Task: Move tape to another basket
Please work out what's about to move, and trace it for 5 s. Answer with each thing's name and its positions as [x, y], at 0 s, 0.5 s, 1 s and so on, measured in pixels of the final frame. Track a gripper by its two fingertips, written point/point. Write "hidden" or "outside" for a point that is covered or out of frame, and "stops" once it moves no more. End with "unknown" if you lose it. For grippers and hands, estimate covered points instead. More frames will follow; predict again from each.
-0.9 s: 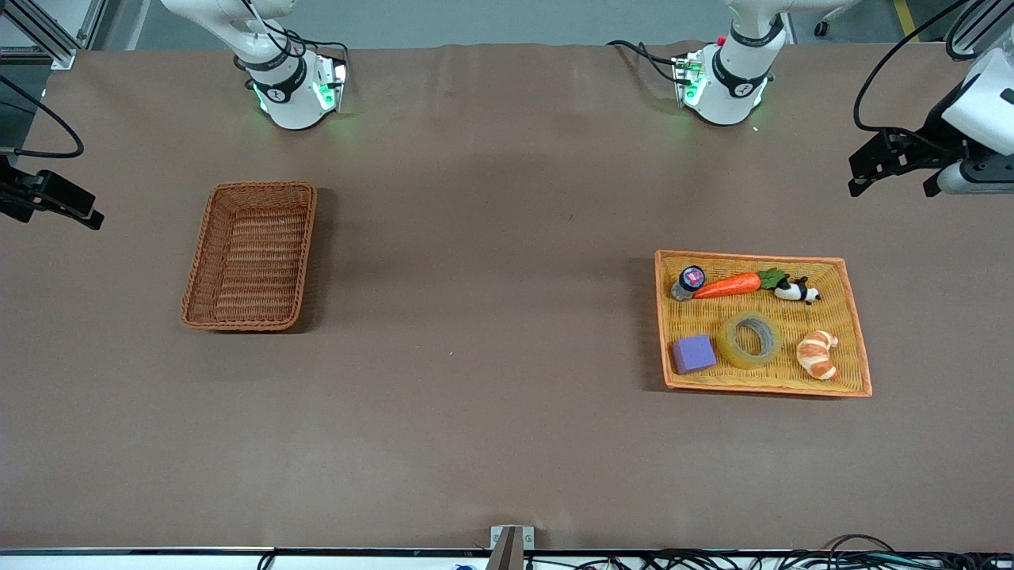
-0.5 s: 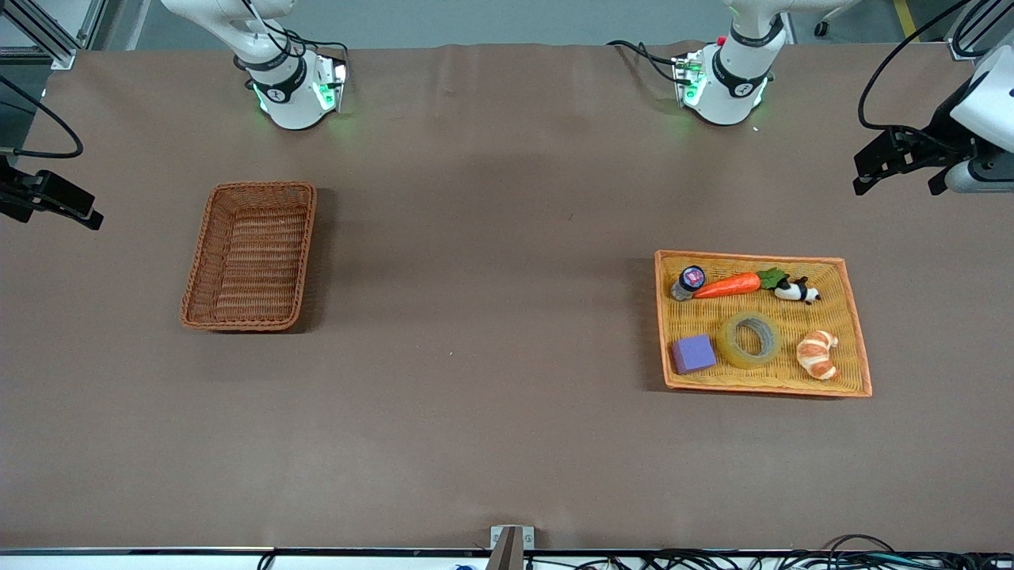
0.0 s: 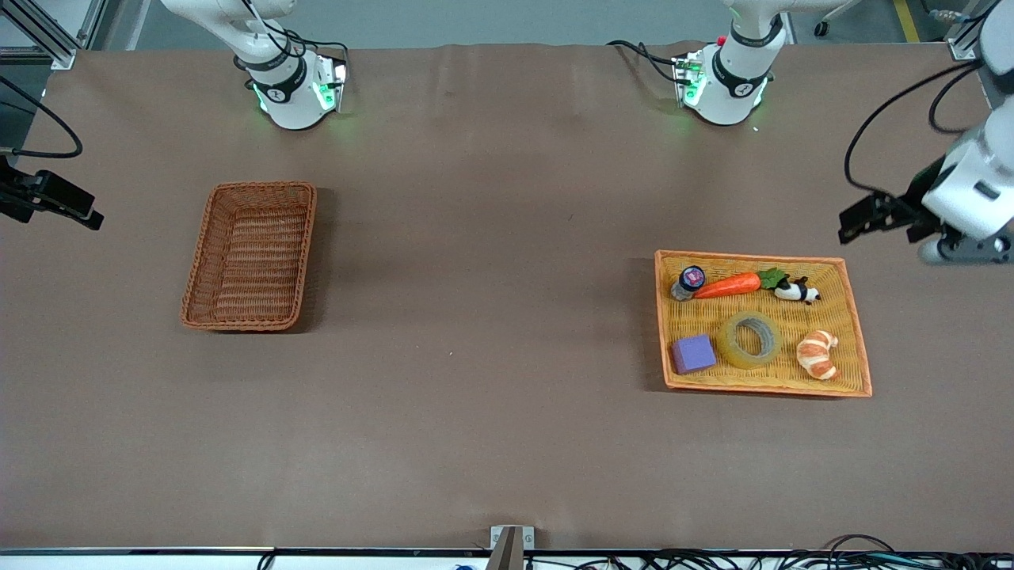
yellow tape roll: [749, 340] [749, 340] [749, 340] [745, 342] [749, 336] [657, 311] [546, 291] [491, 286] [466, 285] stops
robot's left gripper: [842, 239]/[905, 238] [797, 311]/[846, 307] [757, 331]/[796, 329] [761, 337]/[774, 336] [778, 338]/[788, 338] [685, 310]/[696, 310] [562, 285]/[572, 284] [486, 278]/[495, 277] [476, 289]/[497, 287] [570, 348]/[620, 335] [710, 351]/[769, 337]
robot's right gripper: [33, 217]/[97, 223] [33, 217]/[97, 224] [33, 217]/[97, 224] [33, 217]/[97, 224] [33, 217]/[97, 224] [32, 217]/[97, 224] [33, 217]/[97, 224] [33, 217]/[97, 224] [34, 218]/[98, 224] [159, 239]/[220, 235] [342, 276]/[393, 271]

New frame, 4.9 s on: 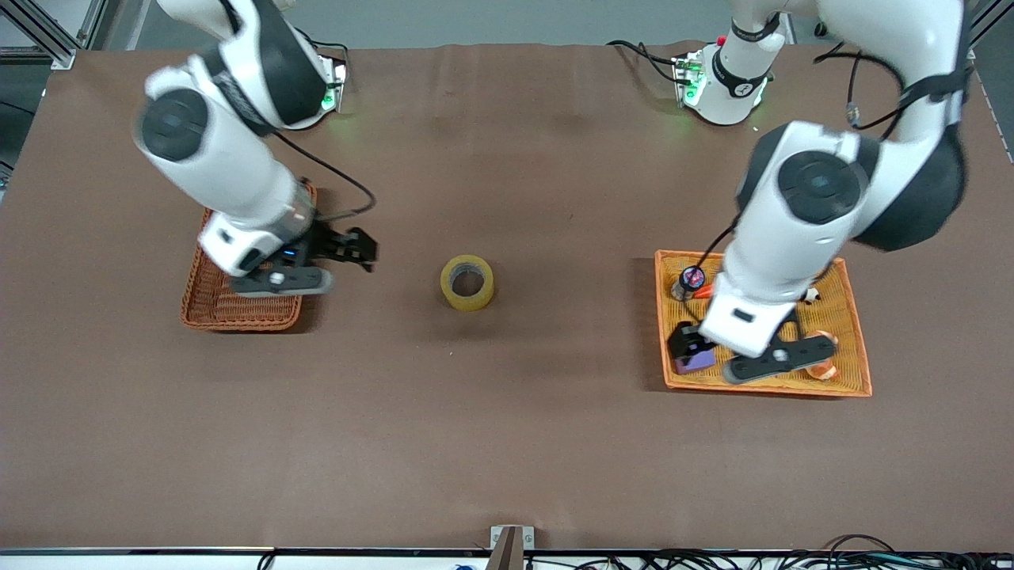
yellow tape roll: [467, 283] [467, 283] [467, 283] [461, 283] [426, 283] [392, 282] [309, 272] [256, 250] [252, 243] [260, 247] [263, 249]
robot's left gripper: [687, 358]/[744, 344] [780, 292]/[849, 283] [863, 234]/[937, 232] [862, 207]/[935, 205] [861, 193]/[934, 191] stops
robot's right gripper: [316, 271]/[370, 267] [405, 294]/[450, 288] [427, 290]/[466, 280] [435, 283]/[474, 273] [441, 284]/[463, 279] [425, 286]/[435, 286] [270, 273]/[282, 273] [215, 254]/[226, 253] [224, 248]/[234, 246] [231, 254]/[240, 251] [212, 264]/[239, 259]

